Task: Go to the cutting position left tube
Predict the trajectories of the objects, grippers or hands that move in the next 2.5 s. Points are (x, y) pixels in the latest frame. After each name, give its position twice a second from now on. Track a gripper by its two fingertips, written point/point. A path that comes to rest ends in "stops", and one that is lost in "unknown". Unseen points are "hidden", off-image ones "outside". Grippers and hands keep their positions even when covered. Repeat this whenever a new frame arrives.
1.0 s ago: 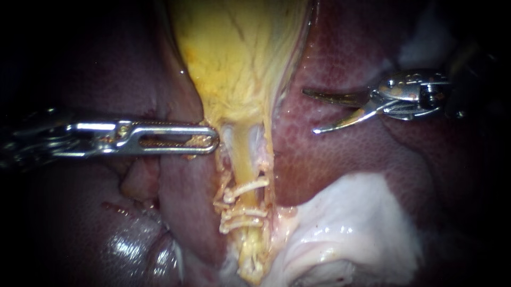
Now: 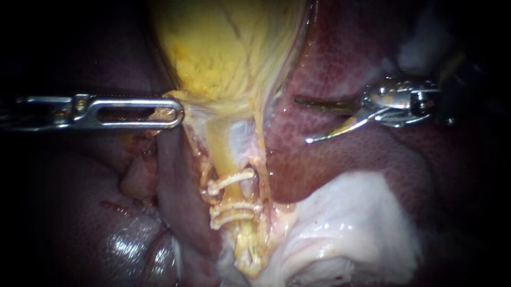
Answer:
right gripper: (295, 100)/(305, 141) (270, 147)/(278, 186) (249, 183)/(256, 217) (237, 185)/(238, 214) (227, 189)/(223, 216) (217, 192)/(209, 220)

